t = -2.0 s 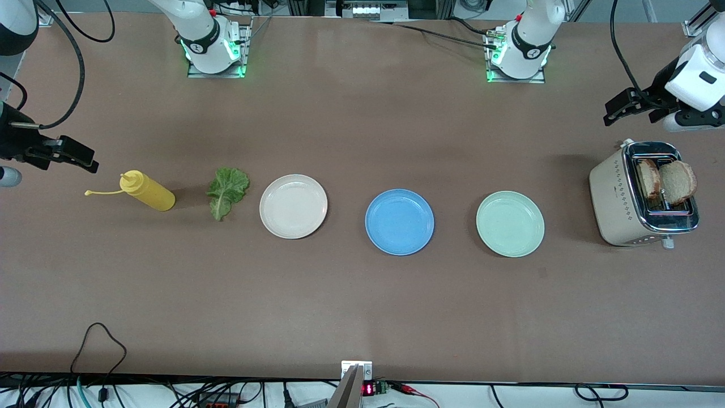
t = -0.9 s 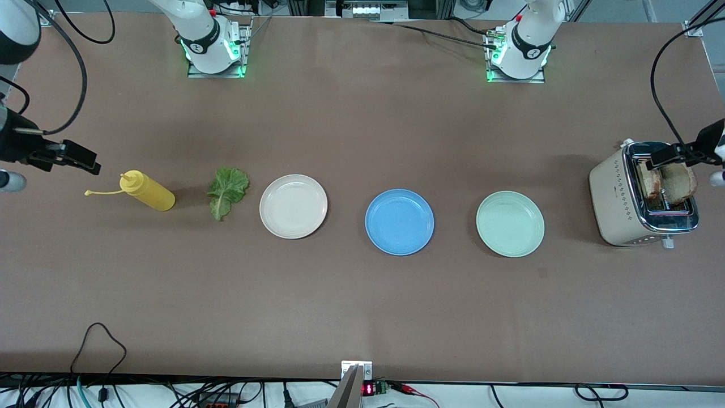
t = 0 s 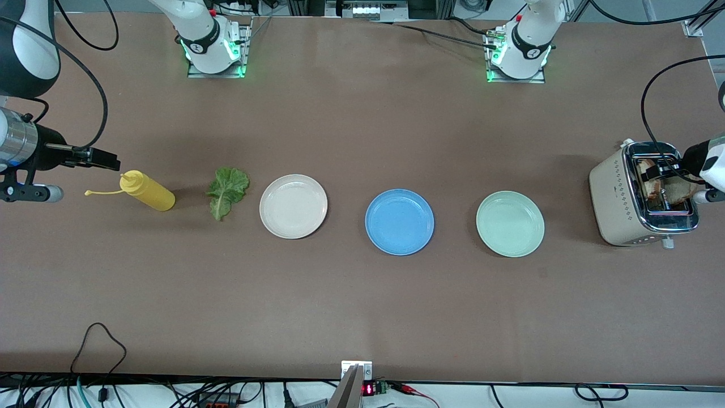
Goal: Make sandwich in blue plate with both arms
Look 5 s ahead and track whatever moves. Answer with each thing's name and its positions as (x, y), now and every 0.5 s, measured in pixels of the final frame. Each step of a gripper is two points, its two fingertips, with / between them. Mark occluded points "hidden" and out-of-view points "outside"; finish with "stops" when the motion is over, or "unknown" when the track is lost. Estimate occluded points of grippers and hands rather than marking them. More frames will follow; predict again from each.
slice of bread: (647, 181) (649, 179) (593, 178) (536, 176) (435, 198) (403, 216) (392, 215) (396, 219) (403, 224) stops
robot's left gripper: (643, 178)/(659, 176) (653, 175)/(655, 174) (690, 148)/(693, 148) (555, 166)/(558, 167) (442, 192)/(445, 192) (407, 211)/(409, 211) (396, 210)/(398, 210) (396, 216)/(405, 215) (422, 229)/(448, 227) (474, 232)/(506, 233) (541, 229)/(581, 227)
robot's right gripper: (75, 163)/(116, 166) (69, 160)/(110, 164) (69, 160)/(109, 164) (69, 160)/(110, 164) (68, 159)/(109, 164) (66, 160)/(105, 163) (87, 173)/(124, 175) (142, 193)/(176, 198) (189, 208)/(220, 211) (204, 211)/(233, 213) (203, 211)/(224, 214)

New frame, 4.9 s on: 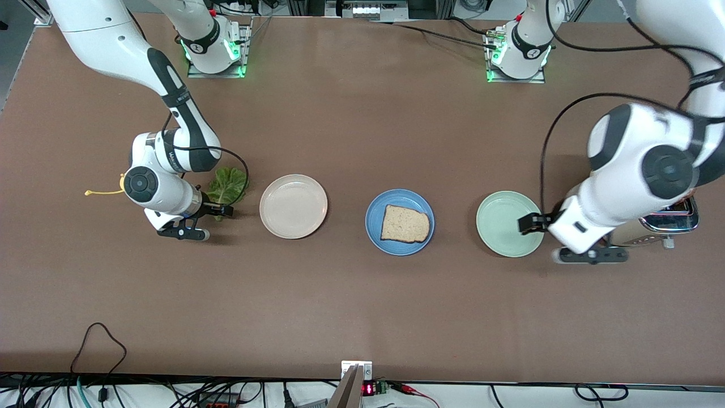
green lettuce leaf: (228, 192) (229, 189) (230, 190) (269, 190) (308, 190) (341, 202) (373, 215) (402, 226) stops
robot's left gripper: (524, 230)/(563, 230) (599, 214)/(644, 209) (648, 181)/(693, 177) (628, 172)/(671, 168) (617, 162)/(659, 158) (618, 162)/(661, 159) (612, 156)/(655, 153) (611, 159)/(654, 156) (609, 158)/(652, 156) (614, 157)/(657, 154) (608, 152)/(652, 150)
robot's right gripper: (201, 211)/(226, 214) (213, 212)/(217, 213) (210, 214)/(211, 214) (210, 212)/(211, 212) (279, 204)/(280, 205) (343, 221)/(344, 223) (373, 222)/(374, 223) (374, 216)/(378, 234) (344, 202)/(355, 229) (249, 183)/(269, 202) (145, 163)/(173, 170)

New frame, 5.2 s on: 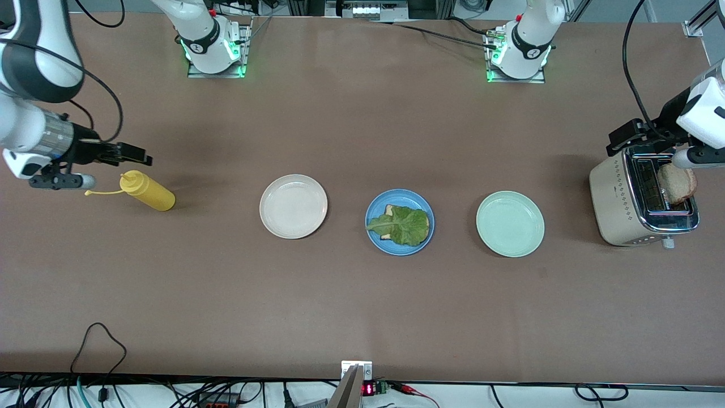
robot's right gripper: (118, 163)/(148, 162) (77, 165)/(106, 150) (70, 180)/(95, 156) (86, 195)/(107, 170) (102, 201)/(119, 175) (115, 205)/(130, 178) (124, 209)/(139, 182) (136, 210)/(149, 183) (143, 212)/(156, 186) (147, 213)/(159, 187) (155, 215)/(166, 188)

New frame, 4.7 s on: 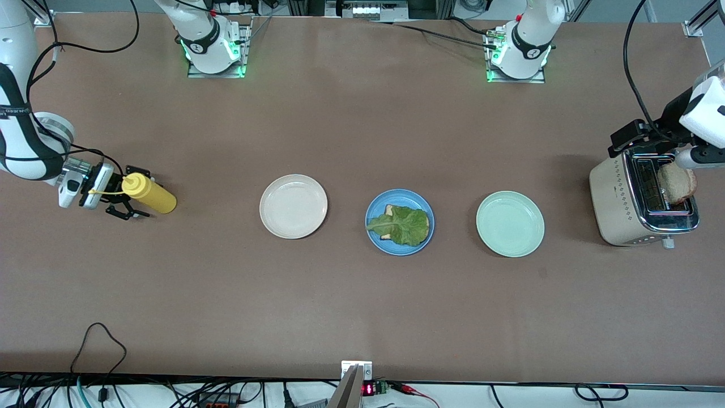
yellow mustard squeeze bottle: (149, 194) (152, 196) (154, 201) (154, 211) (184, 209) (215, 208) (268, 196) (315, 180) (334, 179) (342, 186) (327, 195)
robot's left gripper: (611, 154)/(655, 152) (611, 155)/(655, 153) (611, 155)/(655, 153) (611, 155)/(655, 153) (615, 157)/(659, 155) (624, 158)/(667, 154) (631, 159)/(671, 154) (603, 156)/(649, 155) (608, 157)/(653, 155) (604, 155)/(649, 153) (600, 165)/(643, 163)
robot's right gripper: (149, 214)/(161, 187) (158, 216)/(169, 188) (166, 214)/(174, 194) (165, 223)/(174, 203) (166, 225)/(177, 202) (194, 222)/(208, 199) (241, 207)/(256, 186) (289, 189)/(301, 169) (315, 189)/(326, 171) (321, 196)/(331, 178) (307, 208)/(318, 190)

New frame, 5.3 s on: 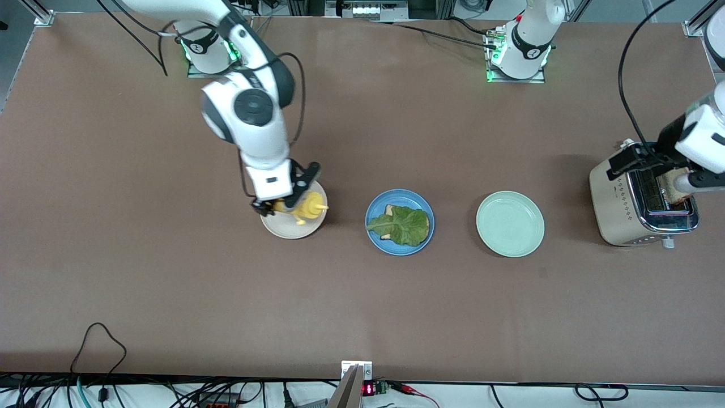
slice of bread: (675, 182) (675, 182) (675, 182) (678, 179) (688, 168) (598, 179) (458, 205) (394, 220) (394, 220) (398, 221) (400, 222)
yellow mustard squeeze bottle: (301, 204) (227, 192) (162, 187) (150, 188) (147, 190) (149, 194) (152, 198) (153, 199) (155, 193) stops
robot's left gripper: (610, 176)/(652, 173) (678, 184)/(715, 180) (672, 187)/(703, 187) (674, 182)/(681, 182) (712, 158)/(717, 159) (594, 164)/(599, 165) (437, 201)/(440, 202) (399, 216)/(401, 217) (397, 215)/(400, 215) (409, 222)/(422, 222) (427, 216)/(453, 219)
robot's right gripper: (271, 214)/(285, 195) (203, 207)/(217, 185) (153, 209)/(162, 185) (151, 209)/(158, 186) (159, 204)/(165, 183) (164, 208)/(169, 187) (166, 211)/(172, 191) (166, 212)/(172, 191) (163, 215)/(171, 187) (159, 213)/(167, 186) (148, 212)/(157, 185)

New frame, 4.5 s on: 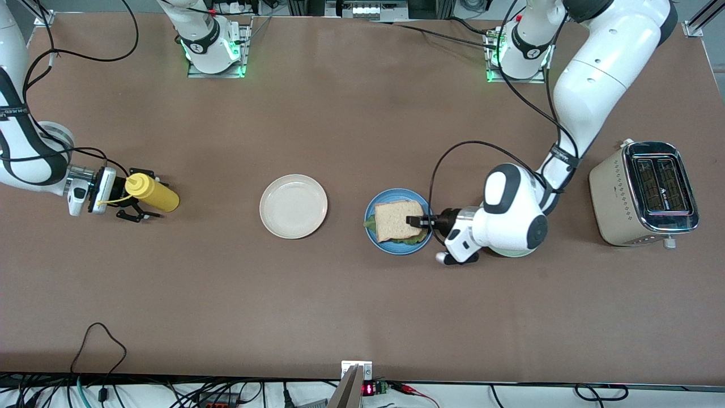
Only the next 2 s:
robot's left gripper: (407, 220)/(419, 220) (424, 219)/(449, 221) (497, 224)/(530, 228) (596, 214)/(637, 213) (620, 162)/(663, 159)
robot's right gripper: (159, 214)/(167, 186) (151, 213)/(159, 185) (108, 213)/(122, 185) (41, 208)/(63, 180) (23, 200)/(53, 171)

